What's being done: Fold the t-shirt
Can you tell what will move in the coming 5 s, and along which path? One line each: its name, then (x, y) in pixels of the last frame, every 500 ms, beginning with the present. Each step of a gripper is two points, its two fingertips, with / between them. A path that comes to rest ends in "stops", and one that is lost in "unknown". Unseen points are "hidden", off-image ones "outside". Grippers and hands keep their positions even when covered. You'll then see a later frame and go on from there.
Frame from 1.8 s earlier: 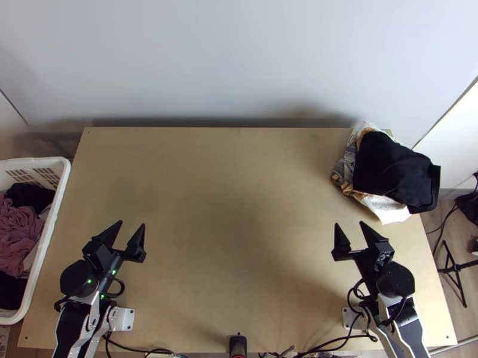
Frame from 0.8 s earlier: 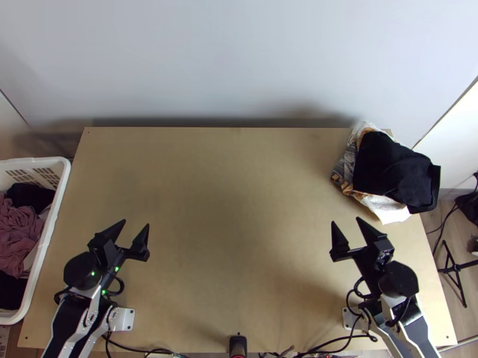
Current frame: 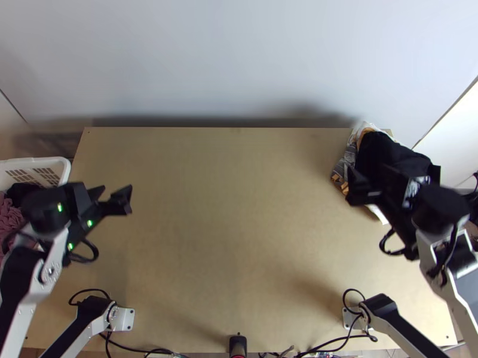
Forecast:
robot's left gripper: (105, 186)/(133, 185) (85, 142)/(116, 137) (82, 115)/(114, 112) (82, 113)/(114, 109) (66, 116)/(97, 108) (8, 163)/(34, 146) outside/(21, 191) outside/(17, 220) (5, 248)/(22, 230) (18, 246)/(23, 240) (4, 226)/(5, 226)
robot's right gripper: (345, 163)/(380, 161) (340, 113)/(374, 116) (342, 93)/(375, 96) (342, 88)/(375, 91) (330, 103)/(363, 103) (311, 115)/(342, 112) (305, 116)/(336, 112) (303, 117)/(334, 112) (304, 118)/(335, 114) (307, 121)/(338, 116) (307, 127)/(338, 121)

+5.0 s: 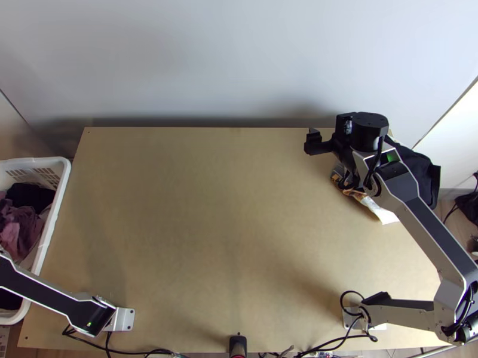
mauve t-shirt: (16, 230) (23, 211) (35, 194) (83, 196) (137, 204) (177, 210) (215, 212) (237, 216) stops
robot's left gripper: (4, 226)/(5, 226) outside/(0, 197) (28, 175)/(29, 174) (107, 175)/(108, 175) (177, 206)/(178, 206) (226, 218)/(227, 218) (273, 219)/(274, 220) (291, 223)/(307, 238) (269, 202)/(289, 220) (217, 177)/(240, 192) (186, 177)/(210, 188)
robot's right gripper: (307, 127)/(338, 121) (308, 126)/(340, 120) (312, 128)/(344, 122) (322, 131)/(355, 126) (335, 146)/(368, 143) (349, 157)/(383, 156) (370, 160)/(404, 163) (384, 163)/(420, 169) (380, 167)/(415, 172) (335, 194)/(364, 194) (302, 212)/(326, 211)

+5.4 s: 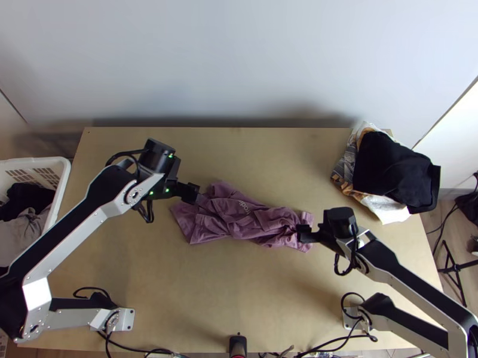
mauve t-shirt: (239, 218) (238, 217) (238, 217) (241, 208) (260, 176) (286, 148) (296, 153) (300, 151) (306, 147) (307, 144) (284, 126)
robot's left gripper: (171, 183)/(196, 192) (167, 184)/(193, 193) (165, 184)/(191, 192) (162, 186)/(188, 193) (161, 194)/(186, 202) (195, 213)/(217, 227) (237, 216)/(257, 237) (266, 216)/(284, 238) (279, 207)/(284, 211) (259, 166)/(259, 166) (156, 96)/(156, 96)
robot's right gripper: (294, 226)/(318, 225) (290, 239)/(312, 237) (293, 242)/(295, 242) (293, 194)/(293, 194) (315, 84)/(316, 84) (329, 52)/(330, 52) (325, 52)/(326, 52) (333, 50)/(334, 50) (350, 43)/(351, 43) (365, 39)/(366, 39) (359, 34)/(359, 34)

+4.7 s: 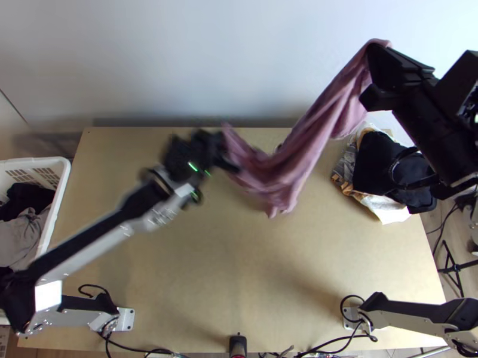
mauve t-shirt: (305, 142) (269, 116) (260, 110) (246, 87) (239, 82) (239, 143) (243, 190) (243, 194) (243, 193) stops
robot's left gripper: (224, 128)/(224, 128) (137, 105)/(137, 105) (136, 105)/(137, 105) (124, 52)/(124, 52) (101, 51)/(101, 51) (157, 159)/(157, 159) (163, 223)/(171, 228) (144, 218)/(167, 236) (164, 214)/(184, 232) (199, 212)/(211, 236) (206, 216)/(214, 235)
robot's right gripper: (367, 38)/(368, 38) (353, 35)/(353, 35) (343, 33)/(344, 33) (336, 0)/(337, 1) outside (299, 144)/(300, 144) (295, 232)/(295, 232) (302, 233)/(303, 233) (305, 227)/(306, 227) (310, 220)/(310, 220) (315, 216)/(316, 216)

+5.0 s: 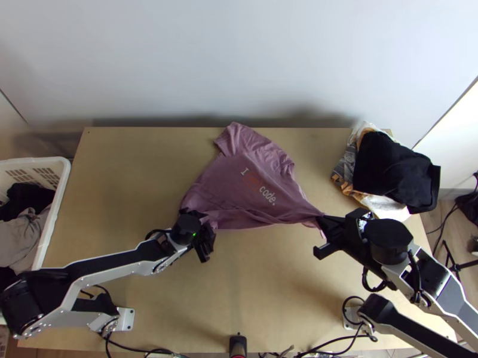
mauve t-shirt: (245, 190) (245, 191) (245, 190) (246, 188) (246, 186) (244, 181) (225, 164) (208, 156) (275, 218) (277, 222) (275, 223)
robot's left gripper: (206, 216)/(214, 235) (208, 193)/(208, 193) (204, 207)/(217, 224) (205, 213)/(215, 228) (206, 196)/(206, 196) (169, 138)/(169, 139) (122, 110)/(123, 110) (91, 90)/(92, 91) (61, 83)/(90, 79) (147, 150)/(174, 164) (188, 227)/(207, 247)
robot's right gripper: (315, 216)/(316, 216) (316, 213)/(316, 212) (315, 208)/(315, 207) (317, 205)/(318, 204) (320, 205)/(321, 205) (330, 183)/(330, 183) (355, 155)/(356, 155) (355, 152)/(356, 152) (355, 157)/(355, 156) (358, 163)/(359, 162) (351, 169)/(351, 169)

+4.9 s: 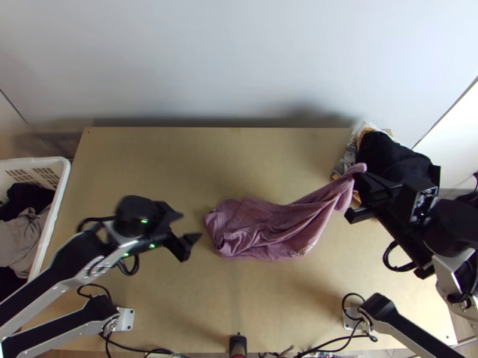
mauve t-shirt: (276, 223) (274, 223) (275, 223) (278, 222) (265, 201) (257, 157) (251, 118) (241, 97) (249, 79) (248, 119) (240, 183)
robot's left gripper: (183, 216)/(203, 236) (205, 248)/(222, 266) (217, 244)/(234, 263) (222, 234)/(222, 234) (164, 136)/(164, 136) (107, 90)/(107, 90) (68, 68)/(68, 68) (86, 63)/(86, 63) (98, 54)/(98, 54) (143, 124)/(143, 124) (141, 185)/(141, 185)
robot's right gripper: (353, 168)/(354, 168) (348, 168)/(348, 168) (355, 168)/(356, 168) (361, 167)/(361, 167) (362, 162)/(362, 162) (406, 106)/(407, 106) (421, 47)/(422, 47) (389, 26)/(389, 26) outside (309, 125)/(309, 125) (301, 217)/(301, 217)

